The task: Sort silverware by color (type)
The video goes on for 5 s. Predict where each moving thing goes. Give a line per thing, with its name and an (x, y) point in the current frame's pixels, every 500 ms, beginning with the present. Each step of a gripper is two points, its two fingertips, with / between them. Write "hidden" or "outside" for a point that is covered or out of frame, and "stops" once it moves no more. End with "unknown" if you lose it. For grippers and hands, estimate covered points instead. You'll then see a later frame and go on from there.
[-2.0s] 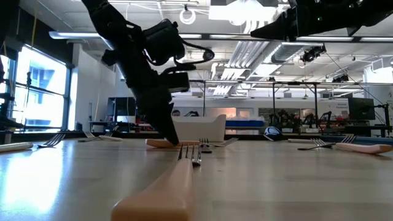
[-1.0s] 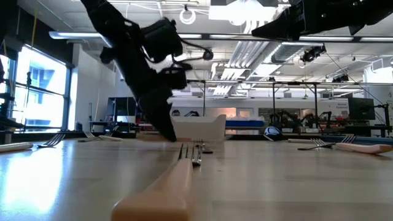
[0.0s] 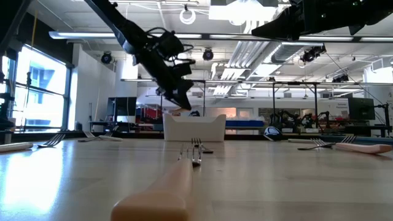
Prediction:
robot's left gripper: (188, 109)/(190, 109) (188, 123)/(189, 123) (184, 125)/(185, 125) (184, 123)/(188, 124) (189, 97)/(191, 97) (181, 73)/(182, 72) (178, 87)/(178, 86) (235, 96)/(235, 96) (276, 115)/(282, 114) (295, 134)/(308, 133) (309, 133)/(325, 131)
robot's right gripper: (252, 33)/(252, 33) (252, 33)/(252, 33) (252, 33)/(252, 33) (252, 33)/(252, 33) (252, 43)/(252, 43) (259, 69)/(259, 69) (264, 78)/(264, 78) (262, 72)/(262, 72) (267, 47)/(267, 47) stops

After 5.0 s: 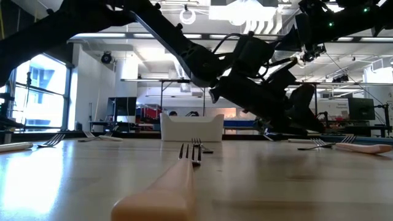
all-metal fork: (327, 145) (327, 145) (326, 145) (327, 145) (316, 145) (309, 145) (311, 145) (312, 145) (312, 145) (307, 145) (297, 145)
pink-handled fork: (354, 147) (354, 147) (354, 147) (355, 147) (352, 147) (347, 147) (347, 147) (347, 147) (347, 147) (345, 147) (342, 147)
robot's left gripper: (309, 133)/(325, 131) (308, 142)/(325, 144) (309, 147)/(320, 149) (306, 156)/(310, 158) (300, 147)/(300, 147) (291, 145)/(291, 145) (299, 142)/(304, 143) (300, 138)/(308, 138) (297, 154)/(301, 155) (293, 153)/(294, 153) (288, 147)/(288, 147)

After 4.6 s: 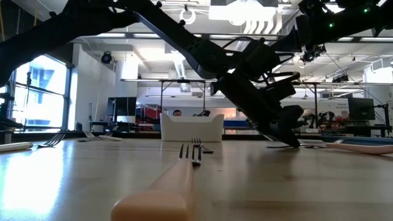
all-metal fork: (305, 145) (295, 145) (288, 145) (286, 145) (286, 145) (286, 145) (287, 145) (283, 141) (278, 136) (265, 121) (213, 77)
pink-handled fork: (345, 147) (341, 147) (337, 147) (334, 147) (333, 147) (334, 131) (339, 129) (331, 136) (320, 144) (316, 147) (316, 147)
robot's left gripper: (291, 153)/(291, 153) (287, 144)/(287, 144) (281, 137)/(281, 137) (282, 130)/(288, 131) (282, 134)/(288, 136) (283, 142)/(289, 145) (282, 149)/(286, 151) (279, 150)/(280, 150) (274, 139)/(274, 139) (266, 118)/(266, 118) (217, 78)/(217, 78)

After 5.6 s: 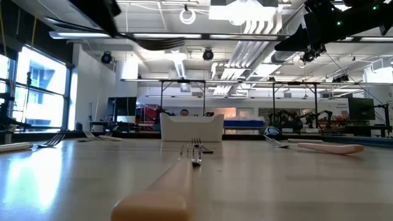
clear plastic container: hidden hidden hidden hidden (6, 109) (9, 120) stops
robot's left gripper: (115, 35)/(115, 35) outside outside outside outside outside outside (32, 44)/(32, 44) (99, 86)/(99, 86) (127, 102)/(127, 102) (122, 100)/(122, 100)
robot's right gripper: (275, 48)/(275, 48) (274, 44)/(274, 44) (273, 42)/(273, 42) (274, 45)/(274, 45) (274, 45)/(274, 45) (274, 45)/(274, 45) (274, 45)/(274, 45) (272, 45)/(272, 45) (256, 47)/(256, 47) (247, 44)/(247, 44) (220, 53)/(220, 53)

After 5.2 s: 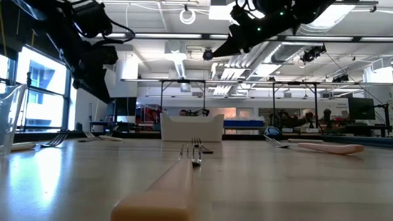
white-handled fork: (103, 138) (103, 138) (103, 138) (104, 138) (105, 138) (105, 138) (103, 138) (102, 138) (101, 138) (101, 138) (111, 134)
robot's left gripper: (110, 103)/(110, 103) (112, 106)/(111, 106) (107, 125)/(100, 127) (109, 134)/(102, 137) (110, 134)/(104, 137) (106, 134)/(104, 135) (116, 124)/(115, 124) (126, 130)/(121, 133) (114, 141)/(110, 143) (115, 137)/(114, 137) (127, 129)/(127, 130)
robot's right gripper: (213, 55)/(213, 55) (219, 64)/(219, 64) (237, 51)/(237, 51) (240, 45)/(240, 45) stops

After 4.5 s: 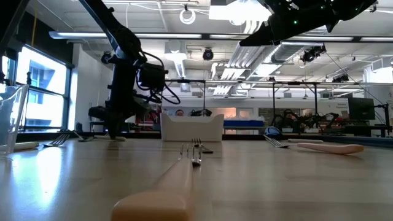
white-handled fork: (101, 138) (111, 134) (133, 134) (130, 140) (128, 146) (128, 146) (128, 146) (128, 146) (128, 146) (135, 145) (142, 144)
robot's left gripper: (115, 137)/(114, 137) (127, 129)/(127, 130) (157, 127)/(157, 127) (164, 133)/(164, 133) (162, 129)/(162, 130) (136, 79)/(134, 75) (115, 62)/(112, 56) (112, 49)/(109, 43) (112, 53)/(110, 48) stops
robot's right gripper: (240, 44)/(240, 44) (240, 44)/(240, 44) (240, 44)/(240, 44) (238, 40)/(238, 40) (237, 35)/(237, 35) (211, 55)/(212, 57) (142, 87)/(147, 93) (115, 136)/(122, 136) (120, 153)/(122, 153) (132, 142)/(132, 142) (140, 116)/(140, 116)

